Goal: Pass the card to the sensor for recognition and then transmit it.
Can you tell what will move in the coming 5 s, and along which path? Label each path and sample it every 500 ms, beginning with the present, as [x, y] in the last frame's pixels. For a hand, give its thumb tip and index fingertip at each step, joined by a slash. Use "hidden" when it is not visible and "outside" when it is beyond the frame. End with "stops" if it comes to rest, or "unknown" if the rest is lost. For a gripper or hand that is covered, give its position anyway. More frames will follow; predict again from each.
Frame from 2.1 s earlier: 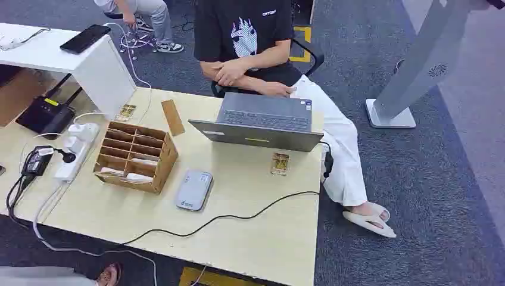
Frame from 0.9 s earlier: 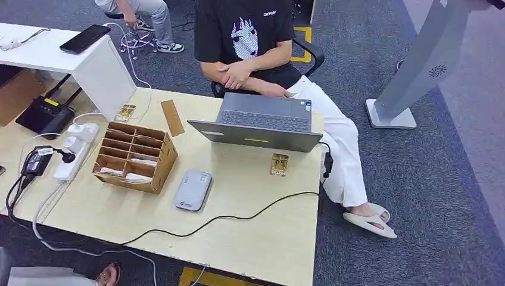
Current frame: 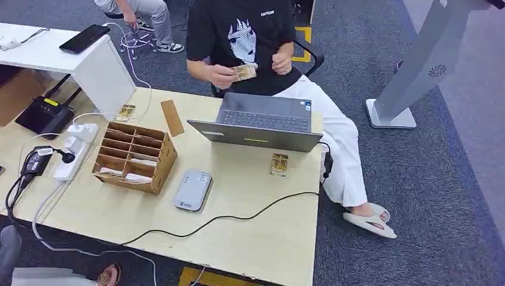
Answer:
gold printed card: [244, 72] [175, 70] [181, 55] [140, 110] [124, 146] [122, 162] [121, 155] [120, 149] [132, 150] [151, 157] [164, 170]
robot hand: outside outside [103, 181]/[80, 136] [122, 170]/[115, 125] [123, 170]/[118, 125] [121, 171]/[114, 125] [117, 161]/[112, 131] [113, 150]/[110, 137] [126, 149]/[125, 142] [148, 155]/[148, 148] [160, 167]/[160, 161]
human hand on the left: [236, 71]/[238, 77] [168, 60]/[168, 67] [177, 48]/[174, 55] [142, 94]/[139, 101] [131, 128]/[122, 134] [129, 145]/[120, 149] [137, 119]/[127, 122] [144, 93]/[134, 94] [175, 92]/[169, 95] [203, 102]/[201, 108] [204, 103]/[202, 109]
human hand on the right: [274, 58]/[273, 66] [301, 85]/[307, 92] stops

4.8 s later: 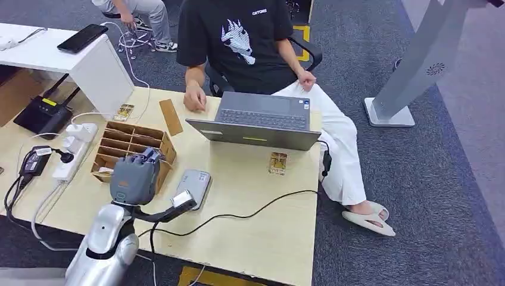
gold printed card: [162, 162] [166, 181] [168, 183] [170, 186] [169, 173] [157, 157] [134, 134] [142, 99] [177, 93] [194, 112] [195, 113]
robot hand: [157, 160]/[157, 153] [163, 179]/[165, 173] [165, 181]/[167, 175] [166, 183]/[169, 177] [164, 171]/[166, 165] [151, 156]/[153, 149] [128, 133]/[128, 126] [125, 131]/[122, 106] [133, 147]/[127, 105] [124, 171]/[126, 128] [117, 185]/[121, 140]
human hand on the left: [204, 103]/[202, 109] [204, 103]/[203, 110] [205, 103]/[204, 110] [206, 103]/[204, 110] [197, 93]/[193, 97] [161, 106]/[156, 115] [133, 119]/[125, 124] [142, 101]/[136, 97] [173, 92]/[168, 91] [190, 102]/[184, 107] [191, 103]/[186, 108]

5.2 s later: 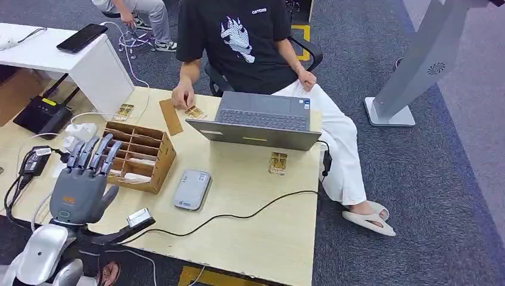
wooden slotted organizer: [135, 157] [135, 157] [135, 157] [135, 157] [134, 158] [131, 162] [128, 166] stops
gold printed card: hidden hidden hidden hidden hidden hidden [127, 188] [128, 189] [113, 162] [98, 135] [88, 124]
robot hand: [116, 186]/[119, 141] [115, 190]/[114, 145] [115, 194]/[111, 149] [119, 195]/[114, 151] [120, 194]/[115, 154] [119, 191]/[116, 165] [119, 189]/[118, 176] [119, 189]/[120, 180] [100, 166]/[100, 157] [80, 142]/[80, 133] [72, 132]/[73, 123]
human hand on the left: [191, 103]/[186, 108] [191, 103]/[186, 108] [190, 103]/[185, 108] [183, 106]/[175, 111] [152, 123]/[133, 126] [148, 129]/[130, 134] [144, 135]/[127, 141] [144, 136]/[123, 138] [141, 123]/[129, 124] [106, 121]/[113, 137] [76, 106]/[95, 141]

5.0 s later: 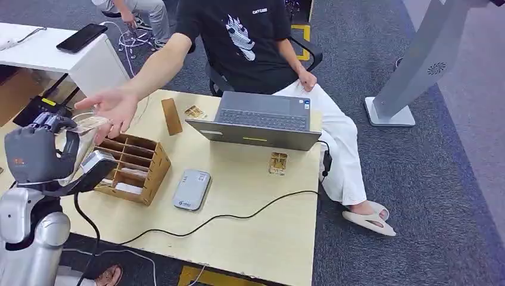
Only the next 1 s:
gold printed card: [88, 124] [84, 120] [106, 105]
robot hand: [72, 132]/[73, 123] [69, 127]/[69, 118] [90, 127]/[54, 82]
human hand on the left: [76, 106]/[95, 141] [74, 103]/[95, 136] [110, 101]/[99, 117]

